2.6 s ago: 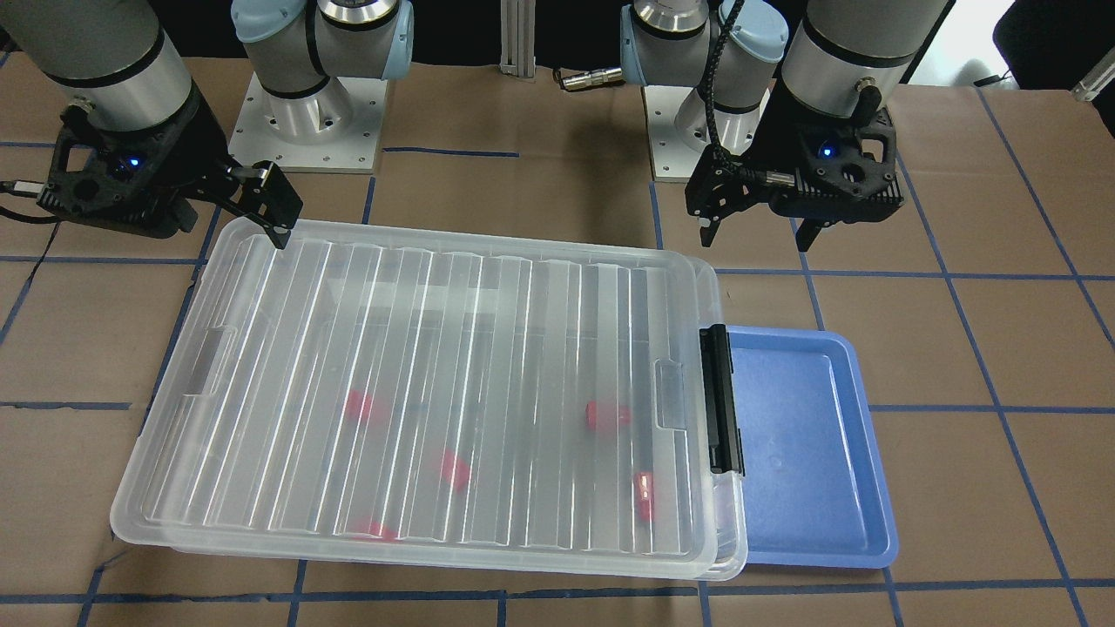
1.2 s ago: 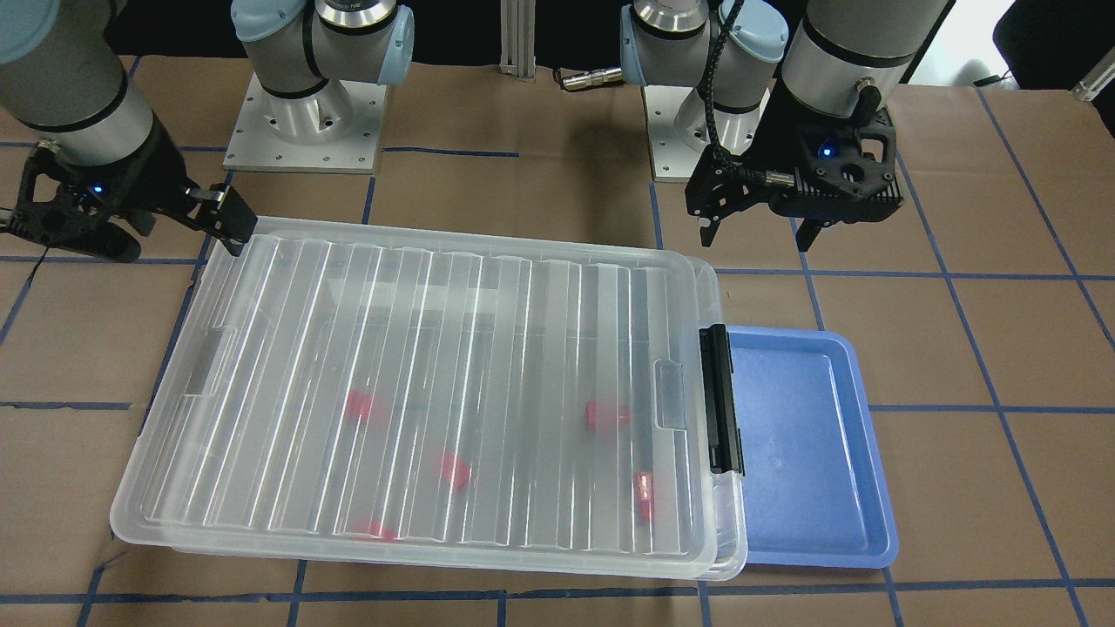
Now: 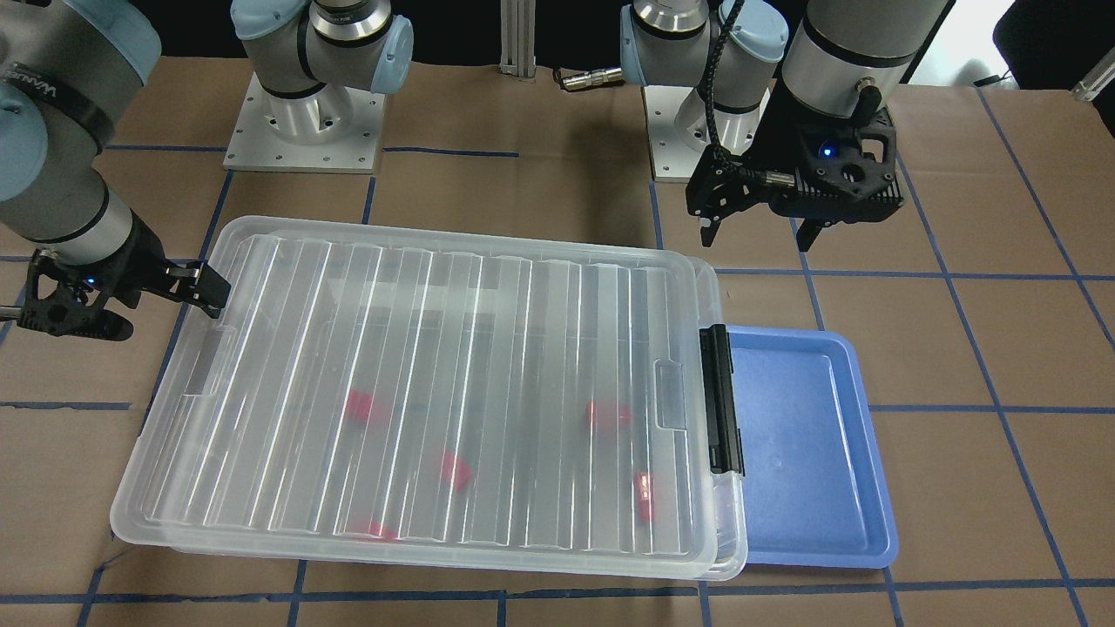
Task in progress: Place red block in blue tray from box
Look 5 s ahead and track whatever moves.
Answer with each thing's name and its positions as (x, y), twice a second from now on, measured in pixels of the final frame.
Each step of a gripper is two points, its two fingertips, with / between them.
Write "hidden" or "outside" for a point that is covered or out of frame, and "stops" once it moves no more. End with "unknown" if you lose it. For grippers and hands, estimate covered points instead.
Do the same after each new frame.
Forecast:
clear plastic box lid: (441, 394) (384, 389) (327, 385) (272, 381) (235, 378) stops
robot's left gripper: (795, 246)/(708, 241) (795, 246)/(708, 241) (795, 246)/(708, 241) (784, 255)/(697, 244) (764, 278)/(688, 239) (739, 314)/(697, 251) (702, 357)/(692, 289) (656, 398)/(654, 331) (634, 429)/(634, 363) (616, 444)/(618, 381) (609, 451)/(611, 396)
robot's right gripper: (215, 309)/(139, 299) (175, 309)/(97, 305) (104, 297)/(24, 295) (43, 290)/outside outside outside (51, 243)/outside (210, 231)/(125, 208) (276, 229)/(194, 208) (289, 228)/(207, 208) (291, 229)/(210, 210)

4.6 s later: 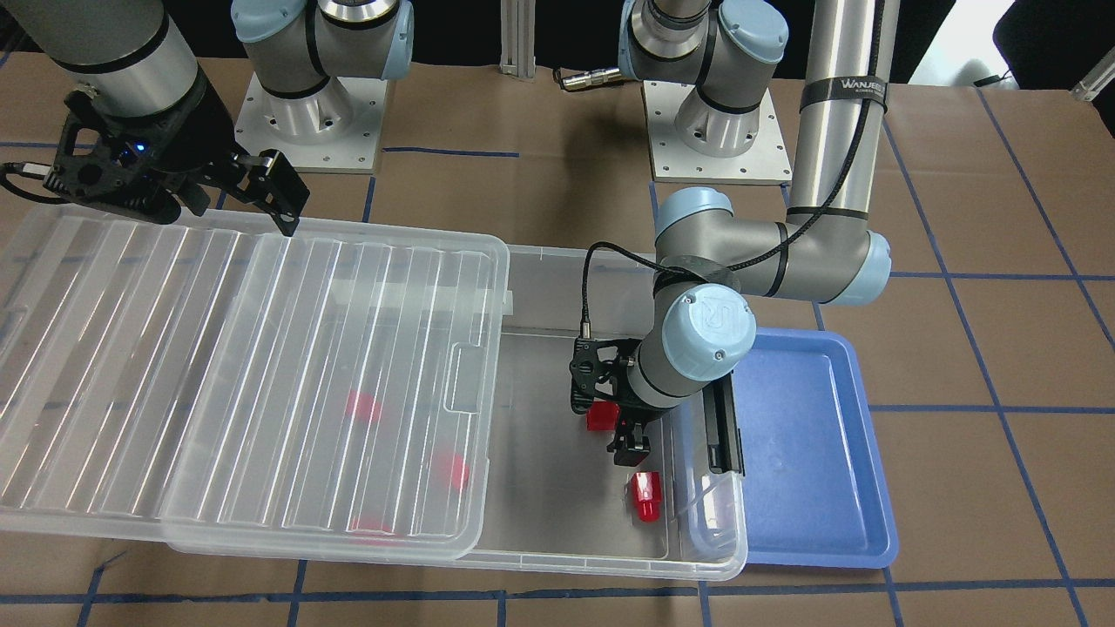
clear plastic box lid: (230, 378) (230, 378) (230, 378) (230, 378) (230, 378) (230, 378) (230, 378) (247, 379) (266, 381) (311, 386) (354, 389)
red block: (606, 416) (613, 407) (620, 398) (643, 394) (708, 404) (773, 414) (795, 418) (790, 419) stops
robot's left gripper: (614, 446)/(616, 384) (608, 451)/(611, 399) (614, 437)/(615, 413) (656, 402)/(654, 375) (780, 414)/(775, 387) (819, 431)/(815, 408) (798, 434)/(795, 412) (794, 438)/(789, 403) (820, 430)/(809, 370) (842, 364)/(827, 297) (831, 307)/(818, 240)
robot's right gripper: (290, 228)/(208, 209) (291, 229)/(210, 210) (292, 230)/(211, 210) (271, 234)/(189, 217) (123, 241)/(36, 228) outside outside outside (22, 290)/outside (65, 302)/outside (98, 308)/(20, 311)

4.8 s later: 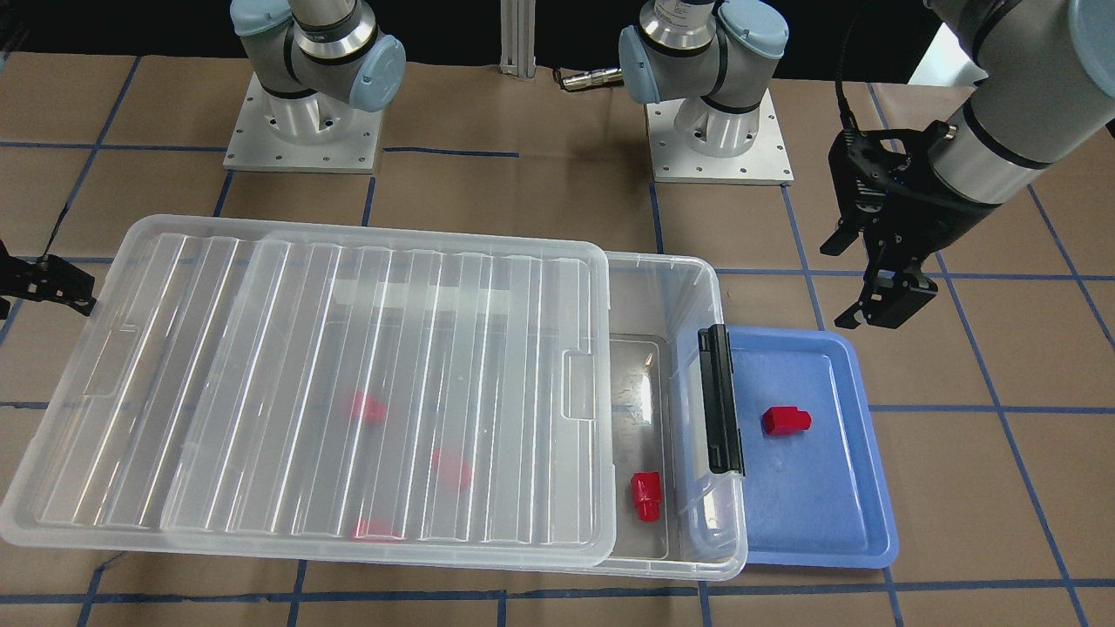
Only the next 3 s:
clear plastic box lid: (340, 388) (373, 390) (406, 392) (420, 394) stops
robot's left gripper: (839, 327)/(825, 260) (834, 294)/(808, 227) (798, 271)/(743, 209) (766, 251)/(692, 209) (785, 227)/(702, 209) (793, 221)/(709, 212) (793, 222)/(709, 213)
robot's right gripper: (88, 308)/(8, 310) (117, 308)/(41, 311) (154, 307)/(77, 311) (181, 310)/(105, 315) (199, 300)/(119, 304) (271, 262)/(188, 253) (298, 229)/(214, 212)

